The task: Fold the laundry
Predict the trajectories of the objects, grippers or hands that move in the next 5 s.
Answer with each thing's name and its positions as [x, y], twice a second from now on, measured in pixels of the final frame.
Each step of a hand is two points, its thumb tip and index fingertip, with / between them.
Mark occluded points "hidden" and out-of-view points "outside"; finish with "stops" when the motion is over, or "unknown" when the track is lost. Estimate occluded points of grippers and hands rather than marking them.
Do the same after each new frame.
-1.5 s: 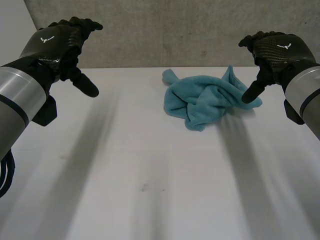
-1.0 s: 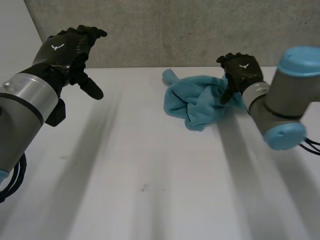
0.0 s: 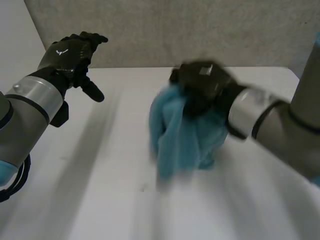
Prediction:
teal towel: [186, 129] [179, 155] [172, 181] [169, 161] [198, 131] [206, 111] [207, 93] [194, 127] [156, 43] [157, 88] [168, 141]
left robot hand: [101, 98]/[106, 40] [115, 142]/[131, 90] [130, 186]/[155, 140] [135, 136]/[149, 113] [116, 126]/[126, 93] [130, 124]/[138, 95] [155, 120]/[160, 102] [145, 135]/[154, 117] outside outside [142, 173]/[157, 132]
right robot hand: [189, 115]/[174, 86] [200, 141]/[178, 109] [211, 167]/[182, 131] [213, 111]/[201, 92] [229, 82]/[221, 63] [243, 66]/[238, 40] [255, 50]/[255, 18] [244, 113]/[240, 84] outside outside [262, 117]/[270, 97]

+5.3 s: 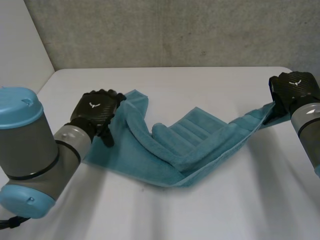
teal towel: [170, 143] [169, 144] [169, 144] [169, 144] [169, 144] [170, 143] [169, 137] [168, 124] [173, 82] [174, 72] [169, 122]
left robot hand: [110, 145]/[124, 97] [68, 160]/[80, 119] [71, 160]/[82, 125] [74, 159]/[84, 131] [76, 156]/[85, 136] [78, 151]/[85, 140] [44, 122]/[53, 106] [25, 86]/[33, 68] [54, 42]/[59, 30] [58, 80]/[62, 70] [47, 129]/[52, 117]
right robot hand: [265, 122]/[274, 103] [270, 137]/[270, 115] [270, 138]/[270, 116] [270, 139]/[270, 117] [270, 140]/[270, 118] [270, 142]/[269, 120] outside outside [297, 31]/[297, 16] [279, 81]/[276, 62] [294, 138]/[285, 124]

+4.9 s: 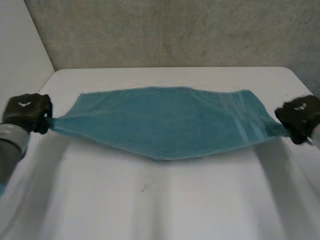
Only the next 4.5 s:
teal towel: [169, 121] [170, 126] [172, 130] [175, 130] [181, 131] [210, 134] [231, 136] [216, 136] [201, 137] [189, 137]
left robot hand: [44, 130]/[49, 119] [58, 121]/[63, 110] [71, 113]/[77, 98] [79, 113]/[88, 76] [71, 117]/[81, 74] [74, 127]/[84, 83] [82, 134]/[91, 90] [107, 133]/[119, 89] [133, 132]/[147, 88] [153, 131]/[170, 88]
right robot hand: [297, 141]/[287, 127] [284, 126]/[276, 113] [273, 112]/[268, 96] [278, 113]/[272, 82] [298, 137]/[289, 102] outside outside outside outside [238, 163]/[233, 125]

